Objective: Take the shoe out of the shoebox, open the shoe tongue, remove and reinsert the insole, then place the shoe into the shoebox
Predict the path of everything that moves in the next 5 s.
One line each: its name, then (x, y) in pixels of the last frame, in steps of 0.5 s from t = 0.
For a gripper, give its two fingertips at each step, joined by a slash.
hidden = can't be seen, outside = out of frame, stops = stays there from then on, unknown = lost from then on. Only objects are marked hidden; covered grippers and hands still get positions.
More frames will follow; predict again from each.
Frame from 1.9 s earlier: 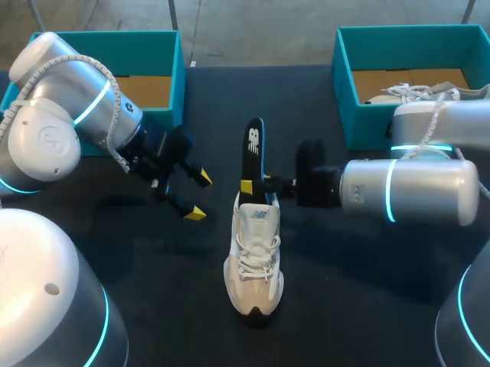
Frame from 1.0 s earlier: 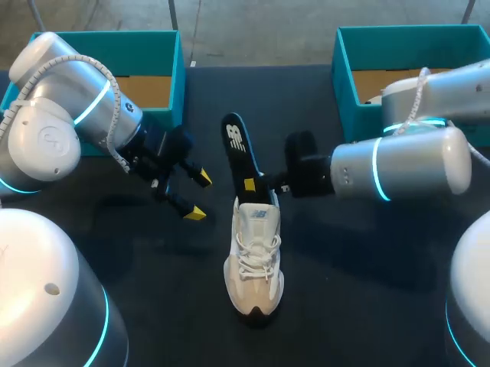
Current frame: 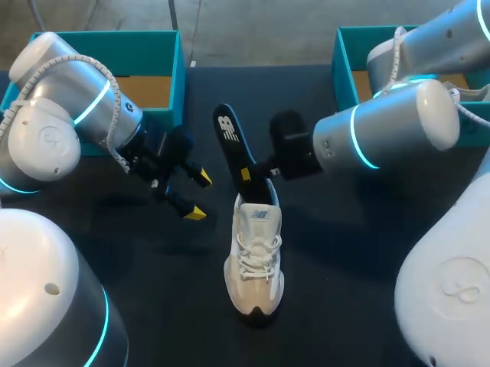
black insole with blue edge: (245, 169) (243, 161) (241, 154) (240, 150) (238, 146) (243, 145) (249, 156) (252, 169) (253, 182) (255, 188) (256, 189)
robot's right gripper: (243, 176)/(244, 175) (238, 167)/(239, 167) (236, 164)/(237, 163) (230, 155)/(231, 155) (230, 152)/(231, 152) (239, 150)/(240, 149) (244, 160)/(244, 160) (250, 173)/(250, 172) (251, 190)/(251, 189) (252, 197)/(252, 197) (243, 185)/(249, 181)

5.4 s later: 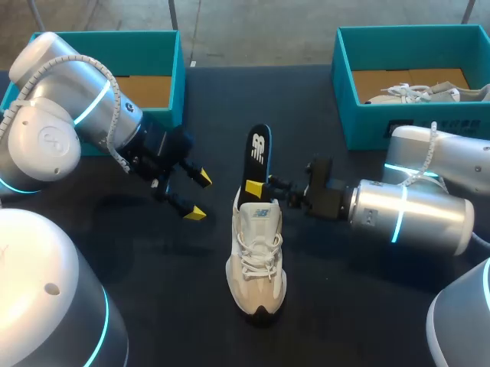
black insole with blue edge: (256, 188) (256, 188) (256, 197) (258, 206) (256, 204) (259, 219) (255, 217) (254, 217) (255, 221) stops
robot's right gripper: (246, 185)/(251, 180) (251, 182)/(255, 179) (254, 192)/(255, 192) (258, 202)/(258, 201) (252, 187)/(256, 183) (259, 204)/(259, 204) (253, 203)/(255, 201) (252, 191)/(256, 187) (257, 204)/(258, 204) (252, 195)/(256, 190) (245, 191)/(250, 186)

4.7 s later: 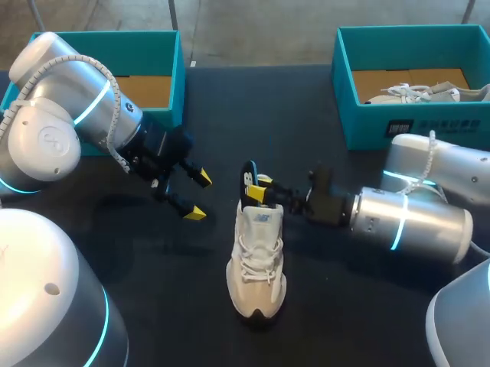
robot's right gripper: (248, 189)/(253, 184) (247, 191)/(251, 186) (248, 188)/(252, 183) (243, 174)/(249, 168) (245, 170)/(252, 157) (248, 165)/(254, 151) (250, 164)/(255, 149) (247, 163)/(253, 149) (241, 153)/(254, 139) (242, 142)/(260, 127) (249, 151)/(273, 139)

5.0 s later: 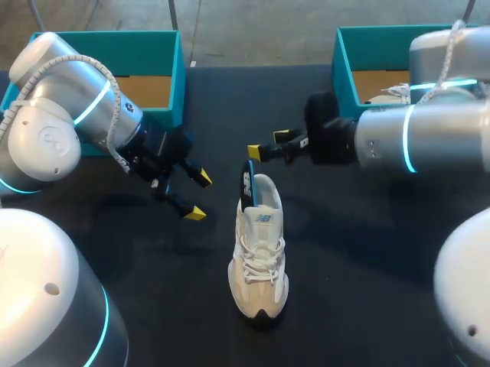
robot's right gripper: (249, 151)/(273, 139) (250, 164)/(274, 151) (251, 165)/(278, 155) (260, 165)/(292, 166) (272, 165)/(307, 168) (278, 171)/(314, 175) (275, 163)/(311, 165) (279, 164)/(313, 168) (281, 163)/(308, 170) (284, 147)/(307, 156) (287, 145)/(307, 149)

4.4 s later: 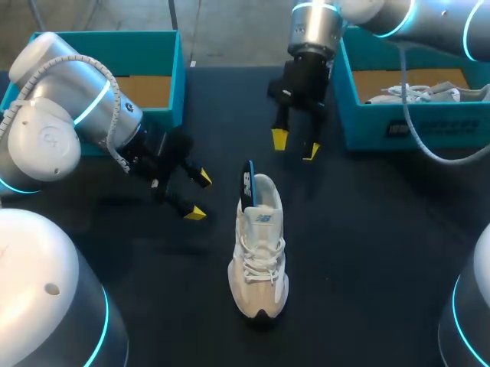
robot's right gripper: (282, 151)/(307, 159) (287, 144)/(307, 150) (290, 146)/(312, 150) (290, 149)/(314, 153) (286, 159)/(311, 161) (280, 167)/(307, 170) (265, 178)/(293, 179) (262, 181)/(294, 182) (246, 194)/(278, 195) (250, 204)/(264, 205) (254, 203)/(254, 203)

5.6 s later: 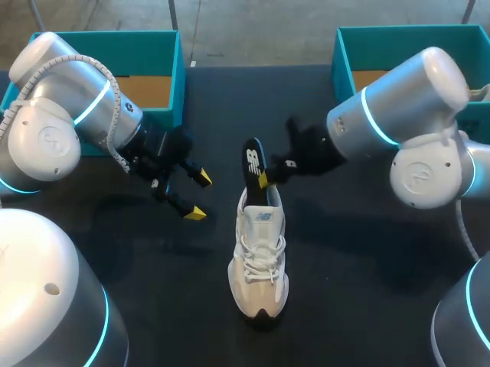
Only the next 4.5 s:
black insole with blue edge: (257, 202) (257, 189) (258, 190) stops
robot's right gripper: (261, 185)/(262, 185) (260, 169)/(261, 169) (258, 171)/(262, 171) (259, 177)/(270, 178) (257, 168)/(268, 167) (260, 170)/(277, 171) (265, 188)/(281, 191) (261, 203)/(276, 206) (256, 215)/(270, 217) (258, 213)/(260, 213)

